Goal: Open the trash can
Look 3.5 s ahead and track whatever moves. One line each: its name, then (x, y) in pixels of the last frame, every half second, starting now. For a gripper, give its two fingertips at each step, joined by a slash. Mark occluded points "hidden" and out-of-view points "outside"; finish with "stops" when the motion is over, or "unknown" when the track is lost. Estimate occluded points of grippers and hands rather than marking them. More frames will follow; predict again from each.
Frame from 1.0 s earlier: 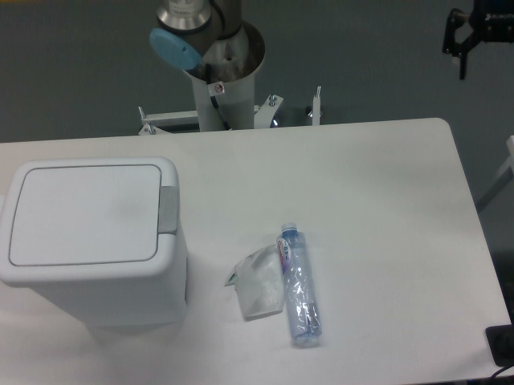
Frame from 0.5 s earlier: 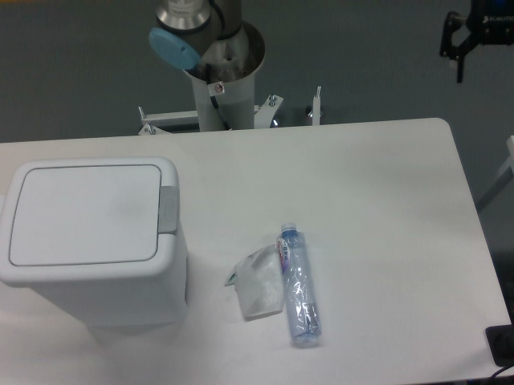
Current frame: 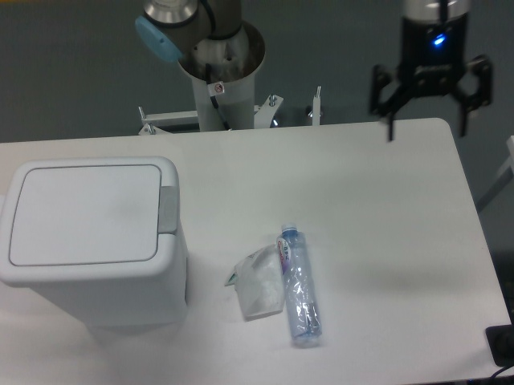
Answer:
white trash can lid: (85, 215) (85, 215) (85, 215) (85, 215) (73, 212) (44, 204) (16, 197) (16, 197)
gripper: (469, 125)/(404, 129) (338, 174)/(279, 184) (253, 201)/(197, 206) (234, 206)/(177, 210) (231, 209)/(175, 212) (231, 213)/(176, 216) (235, 211)/(175, 213) (383, 196)/(319, 210)

